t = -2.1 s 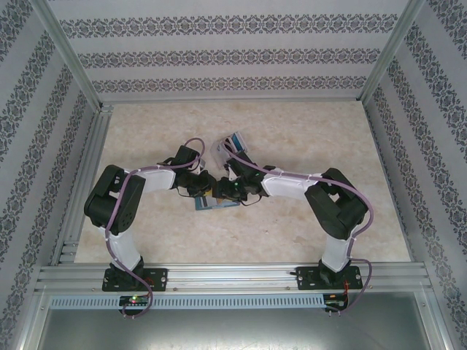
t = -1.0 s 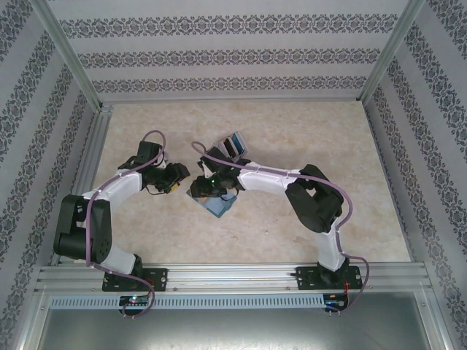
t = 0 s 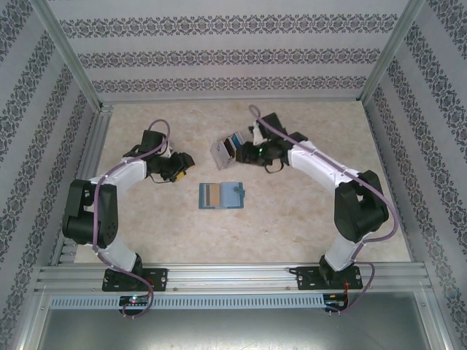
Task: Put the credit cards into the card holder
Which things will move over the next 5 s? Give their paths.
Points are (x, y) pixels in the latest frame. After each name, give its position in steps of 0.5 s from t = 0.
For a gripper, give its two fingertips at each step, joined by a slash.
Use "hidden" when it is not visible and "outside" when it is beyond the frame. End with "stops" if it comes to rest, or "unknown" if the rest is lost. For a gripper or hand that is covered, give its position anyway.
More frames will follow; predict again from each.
pale pink credit card: (240, 141) (240, 141) (240, 142) (240, 143) (239, 144) (239, 144) (238, 143) (236, 149) (231, 167) (227, 184) (223, 198)
robot's left gripper: (186, 173)/(194, 166) (195, 157)/(202, 150) (201, 155)/(209, 148) (208, 154)/(215, 147) (211, 159)/(218, 152) (212, 159)/(219, 152) (213, 159)/(220, 153) (213, 159)/(220, 153) (208, 153)/(216, 147) (199, 167)/(207, 162) (194, 190)/(202, 186)
robot's right gripper: (238, 159)/(247, 161) (247, 138)/(256, 141) (242, 136)/(250, 138) (239, 136)/(247, 138) (231, 140)/(240, 142) (232, 139)/(240, 141) (235, 139)/(238, 140) (240, 139)/(240, 139) (244, 125)/(245, 125) (235, 153)/(235, 153) (227, 195)/(227, 195)

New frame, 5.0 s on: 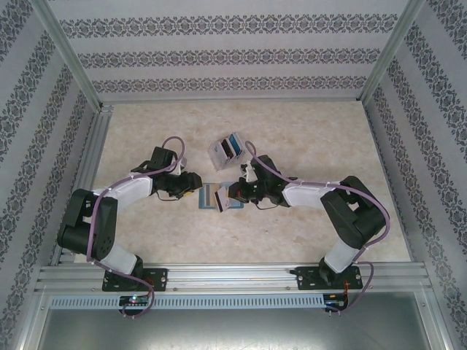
pale pink credit card: (223, 198) (226, 198) (225, 198) (223, 193) (219, 191) (216, 192) (211, 194) (208, 195) stops
robot's left gripper: (194, 190)/(202, 186) (195, 192)/(202, 188) (196, 193)/(204, 189) (200, 195)/(207, 190) (200, 196)/(208, 192) (200, 197)/(208, 192) (200, 197)/(207, 192) (199, 196)/(206, 192) (187, 178)/(196, 174) (195, 165)/(204, 161) (198, 171)/(205, 167)
robot's right gripper: (227, 195)/(227, 195) (230, 194)/(230, 194) (230, 195)/(231, 195) (227, 187)/(228, 188) (224, 189)/(225, 189) (224, 193)/(224, 193) (220, 192)/(221, 192) (214, 193)/(214, 193) (212, 193)/(216, 193) (226, 201)/(232, 202) (234, 208)/(239, 209)

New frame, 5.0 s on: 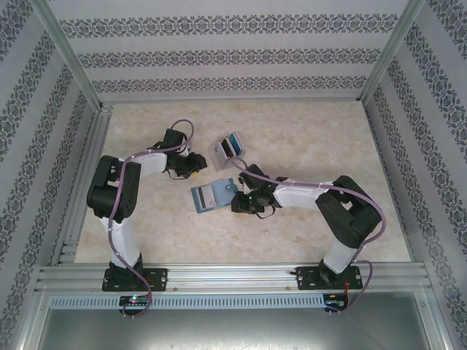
blue card holder wallet: (215, 195) (210, 194) (209, 194) (209, 191) (209, 188) stops
pale pink credit card: (207, 197) (208, 198) (214, 199) (215, 195) (217, 190) stops
robot's left gripper: (198, 171)/(205, 167) (194, 202)/(200, 198) (202, 211)/(209, 208) (213, 207)/(220, 204) (223, 189)/(231, 186) (213, 162)/(221, 158) (210, 160)/(217, 155) stops
robot's right gripper: (234, 209)/(239, 209) (221, 185)/(226, 185) (212, 181)/(217, 181) (231, 161)/(237, 162) (242, 150)/(250, 151) (236, 136)/(244, 137) (233, 138)/(241, 140) (230, 139)/(238, 141) (228, 138)/(237, 139) (232, 140)/(236, 140) (237, 139)/(238, 139)

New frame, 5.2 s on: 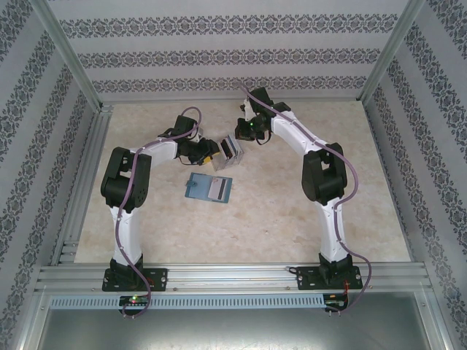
white credit card with black stripe: (236, 143) (237, 142) (241, 137) (239, 149) (227, 175) (220, 187) (215, 188) (218, 190) (239, 191) (242, 188) (236, 187)
robot's left gripper: (212, 158)/(219, 153) (211, 153)/(218, 147) (203, 155)/(210, 151) (191, 165)/(199, 161) (186, 175)/(194, 171) (186, 178)/(194, 174) (187, 183)/(195, 180) (189, 188)/(194, 185) (190, 190)/(190, 190) (200, 182)/(203, 180) (203, 192)/(204, 192)
robot's right gripper: (237, 138)/(238, 138) (239, 136)/(240, 136) (244, 129)/(245, 129) (243, 146)/(243, 146) (229, 171)/(230, 171) (223, 182)/(224, 182) (219, 184)/(219, 184) (223, 185)/(223, 185) (244, 186)/(244, 186) (243, 181)/(244, 181) (237, 181)/(237, 181)

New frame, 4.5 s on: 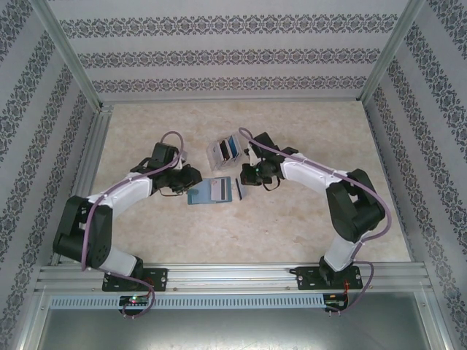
white credit card with black stripe: (242, 188) (236, 187) (209, 192) (208, 190) (207, 187) (207, 187) (205, 188) (200, 190) (195, 190) stops
robot's left gripper: (199, 182)/(202, 180) (203, 192)/(204, 192) (195, 193)/(197, 192) (189, 182)/(194, 180) (182, 191)/(186, 189) (181, 192)/(185, 190) (181, 192)/(185, 190) (181, 192)/(185, 190) (181, 192)/(185, 190) (181, 192)/(185, 190) (177, 187)/(185, 183)
robot's right gripper: (243, 182)/(244, 182) (237, 181)/(237, 181) (211, 186)/(212, 186) (209, 184)/(209, 184) (210, 182)/(210, 182) (211, 181)/(211, 181) (210, 184)/(210, 184) (207, 183)/(207, 183) (201, 186)/(201, 186) (196, 186)/(198, 187) (199, 182)/(206, 184)

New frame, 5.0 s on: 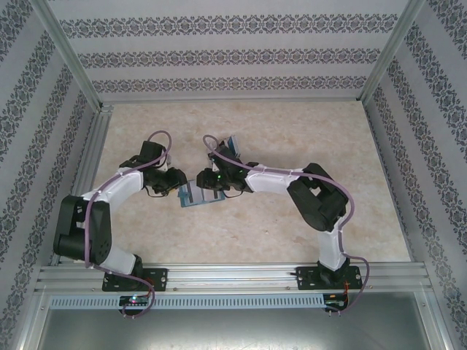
robot's left gripper: (177, 187)/(185, 183) (176, 191)/(190, 188) (181, 195)/(194, 195) (186, 189)/(186, 189) (188, 179)/(188, 179) (191, 179)/(191, 179) (191, 179)/(191, 179) (184, 181)/(185, 181) (182, 183)/(183, 183) (181, 189)/(181, 189) (172, 184)/(182, 181)
robot's right gripper: (199, 183)/(206, 184) (207, 187)/(214, 188) (209, 191)/(216, 191) (210, 190)/(217, 191) (203, 187)/(211, 187) (196, 186)/(207, 187) (195, 190)/(207, 190) (195, 189)/(207, 190) (198, 187)/(209, 188) (215, 186)/(225, 186) (243, 158)/(254, 160)

